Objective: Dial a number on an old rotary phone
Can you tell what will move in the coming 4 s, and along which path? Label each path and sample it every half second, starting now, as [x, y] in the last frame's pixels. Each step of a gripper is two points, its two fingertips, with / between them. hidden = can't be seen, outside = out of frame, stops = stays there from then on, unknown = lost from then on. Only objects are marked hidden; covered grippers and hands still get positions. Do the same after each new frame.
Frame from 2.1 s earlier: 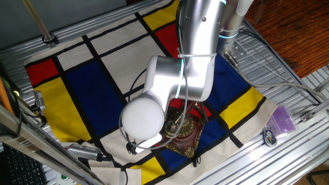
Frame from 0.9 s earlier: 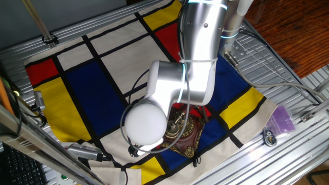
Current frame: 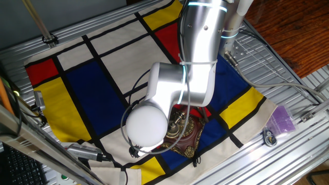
gripper: [146, 110]/[145, 111] [146, 110]/[145, 110] [144, 106]/[143, 106] [143, 98]/[142, 99] [142, 90]/[140, 91] [140, 86]/[139, 86] [140, 85]/[139, 86] [142, 86]/[136, 90] [139, 92]/[139, 92]

